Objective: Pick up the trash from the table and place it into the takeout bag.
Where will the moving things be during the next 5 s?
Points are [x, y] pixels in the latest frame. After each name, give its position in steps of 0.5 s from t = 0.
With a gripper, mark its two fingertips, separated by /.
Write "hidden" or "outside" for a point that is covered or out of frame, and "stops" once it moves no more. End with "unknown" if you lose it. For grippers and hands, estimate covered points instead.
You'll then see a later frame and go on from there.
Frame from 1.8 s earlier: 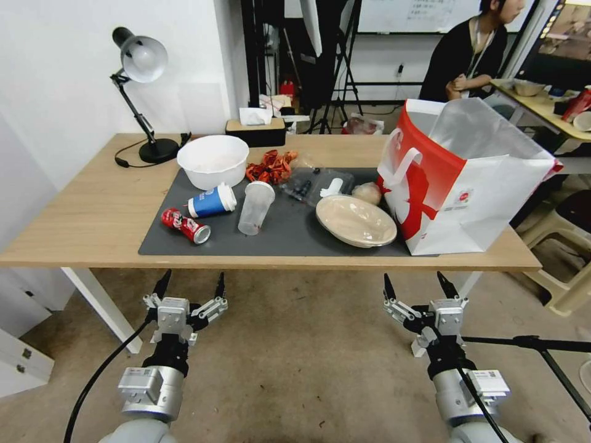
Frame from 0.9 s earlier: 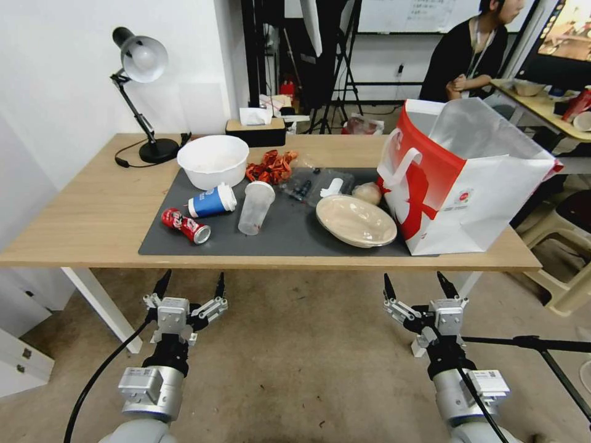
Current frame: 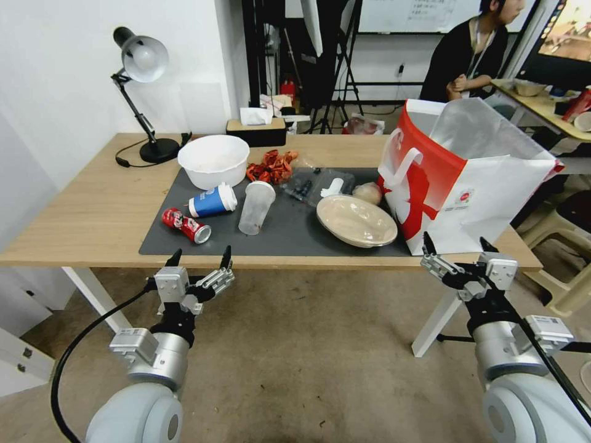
beige oval paper bowl: [356, 221] [356, 221] [356, 221] [356, 221] [356, 220] [365, 188] [435, 119] [507, 112] [486, 148] hidden hidden
robot's right gripper: [482, 238]/[427, 234] [440, 248]/[400, 235] [411, 249]/[382, 230] [394, 241]/[375, 226] [383, 236]/[379, 232] [386, 212]/[386, 212] [509, 92]/[508, 92] [566, 101]/[566, 101] [571, 109]/[542, 105] [498, 133]/[451, 136] [449, 219]/[401, 222]

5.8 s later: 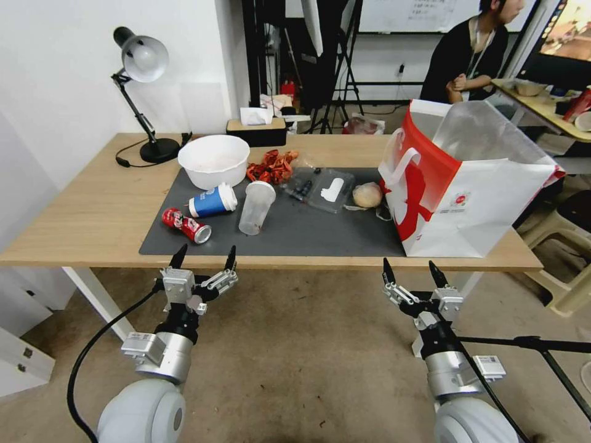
plastic-wrapped bun: [367, 195] [367, 195] [367, 195] [367, 195] [367, 195] [367, 195] [368, 193] [362, 174] [338, 150] [330, 103] [431, 84]
robot's right gripper: [429, 262]/[386, 260] [410, 243]/[371, 239] [392, 212]/[357, 205] [391, 203]/[357, 194] [386, 197]/[353, 188] [382, 200]/[354, 192] [372, 198]/[364, 196] [362, 178]/[360, 178] [333, 149]/[331, 149] [320, 111]/[318, 111] [436, 59]/[434, 58]

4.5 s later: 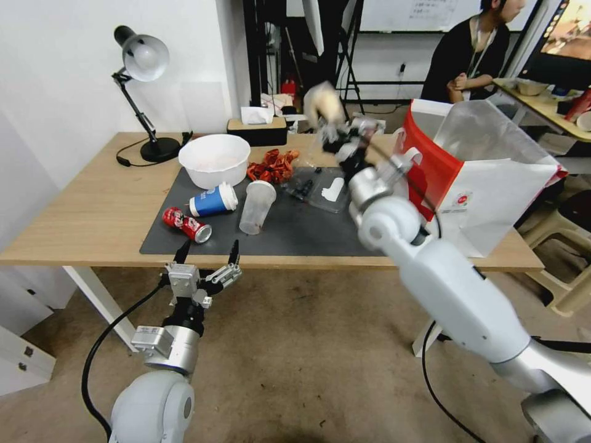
plastic-wrapped bun: [323, 104] [425, 85] [487, 98] hidden hidden hidden hidden hidden hidden hidden hidden
robot's left gripper: [192, 241]/[237, 242] [194, 241]/[239, 242] [202, 241]/[248, 243] [203, 242]/[248, 245] [202, 242]/[248, 245] [202, 243]/[248, 246] [201, 245]/[247, 248] [199, 248]/[245, 251] [200, 251]/[246, 255] [202, 247]/[246, 252] [182, 237]/[224, 235]
robot's right gripper: [318, 115]/[316, 115] [426, 56]/[424, 55] [498, 105]/[496, 104] [497, 128]/[486, 126] [508, 124]/[471, 117] [522, 64]/[474, 53] [486, 108]/[431, 115] [489, 188]/[431, 190] [454, 258]/[408, 255] [444, 261]/[399, 258] [441, 257]/[396, 255]

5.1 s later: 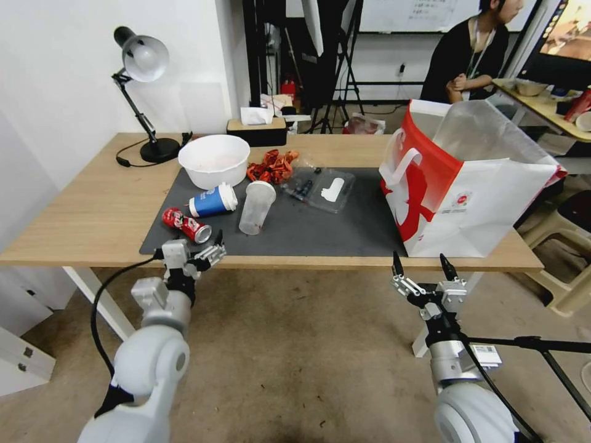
red soda can: [187, 225] [187, 225] [187, 225] [181, 221] [173, 208] [181, 170] [238, 135] [320, 110] [408, 92] [467, 92] hidden
robot's left gripper: [180, 237]/[221, 231] [179, 233]/[214, 222] [179, 231]/[212, 220] [181, 235]/[200, 230] [174, 235]/[193, 231] [177, 186]/[199, 186] [235, 148]/[254, 157] [306, 124]/[323, 137] [413, 103]/[431, 119] [451, 113]/[468, 130] [453, 115]/[471, 135]

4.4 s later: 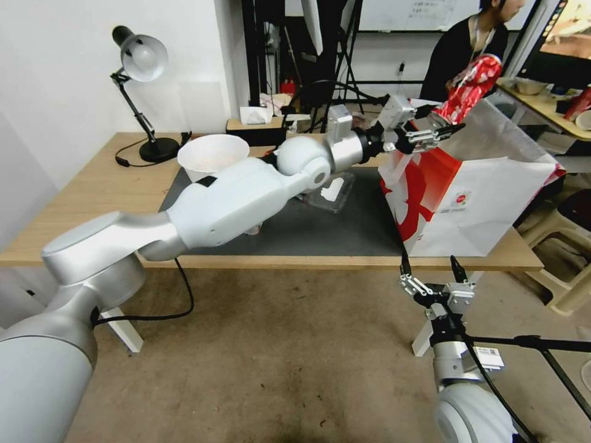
robot's left gripper: [447, 109]/[464, 126] [455, 118]/[471, 135] [434, 92]/[469, 120] [343, 86]/[381, 96] [248, 123]/[283, 127] [206, 154]/[244, 159] [180, 205]/[221, 207] [175, 225]/[217, 225] [184, 223]/[226, 226] [214, 220]/[251, 224] [234, 213]/[267, 216]

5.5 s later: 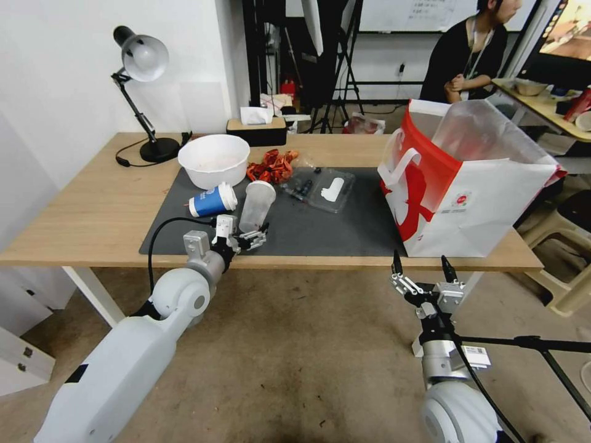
clear plastic cup: [256, 208] [258, 205] [288, 175] [366, 119] [451, 92] [487, 98] hidden hidden hidden hidden hidden
robot's left gripper: [237, 222]/[268, 224] [247, 222]/[265, 224] [275, 189]/[291, 199] [343, 134]/[358, 149] [423, 108]/[438, 126] [454, 113]/[470, 132] [447, 103]/[475, 136] [366, 91]/[400, 107] [289, 111]/[323, 120] [233, 145]/[267, 151] [210, 172]/[248, 180]
robot's right gripper: [442, 256]/[396, 251] [442, 258]/[397, 253] [441, 258]/[396, 253] [446, 257]/[400, 252] [449, 254]/[402, 248] [451, 254]/[405, 247] [452, 253]/[406, 247] [453, 253]/[407, 247] [452, 253]/[406, 246] [449, 253]/[403, 247] [447, 254]/[401, 248]

